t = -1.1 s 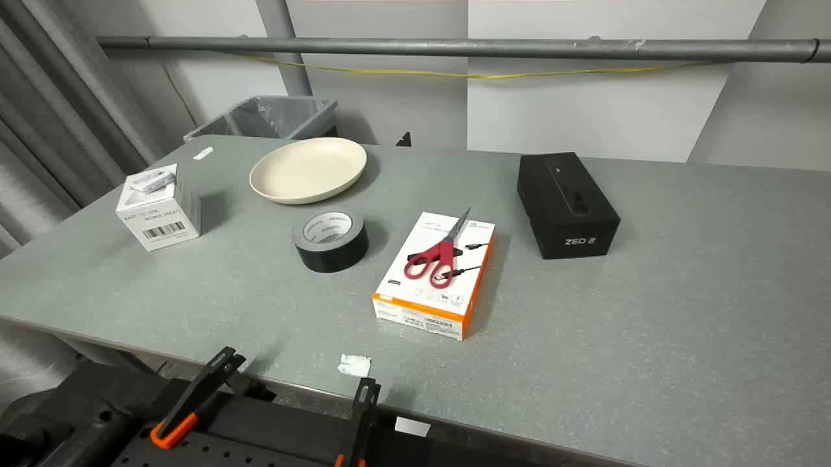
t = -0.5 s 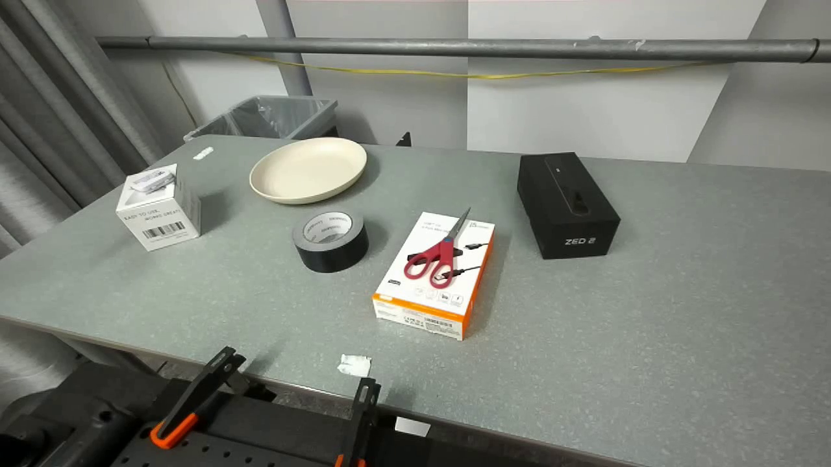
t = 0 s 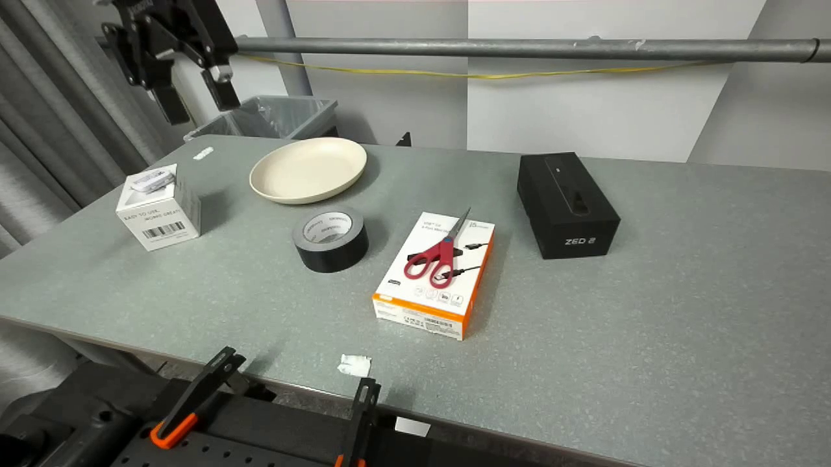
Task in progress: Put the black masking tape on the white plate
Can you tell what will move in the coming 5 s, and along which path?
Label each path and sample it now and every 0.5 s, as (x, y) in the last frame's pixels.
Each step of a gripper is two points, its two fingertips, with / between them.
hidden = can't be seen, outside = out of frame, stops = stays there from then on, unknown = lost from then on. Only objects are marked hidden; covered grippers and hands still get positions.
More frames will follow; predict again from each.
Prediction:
black tape roll: (330, 241) (330, 241) (330, 241) (330, 241) (330, 241) (330, 241) (330, 241) (324, 235) (319, 229) (307, 194) (299, 166)
gripper: (231, 106)/(184, 120) (230, 103)/(184, 117) (277, 150)/(235, 149) (317, 204)/(281, 195) (321, 213)/(285, 204) (321, 222)/(286, 212) (321, 226)/(286, 216) (318, 236)/(295, 230) (312, 237)/(303, 234) (296, 194)/(286, 191) (289, 170)/(278, 166)

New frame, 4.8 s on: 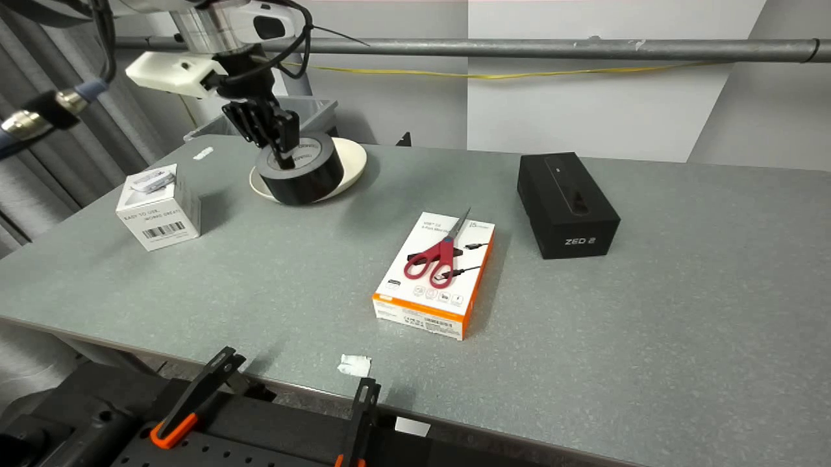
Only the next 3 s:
black tape roll: (300, 169) (299, 163) (304, 126) (307, 140) (308, 148) (308, 155) (308, 162)
gripper: (289, 168)/(278, 165) (288, 166)/(278, 162) (296, 126)/(287, 122) (299, 140)/(292, 136) (300, 155)/(292, 152) (301, 156)/(293, 152) (307, 151)/(284, 140)

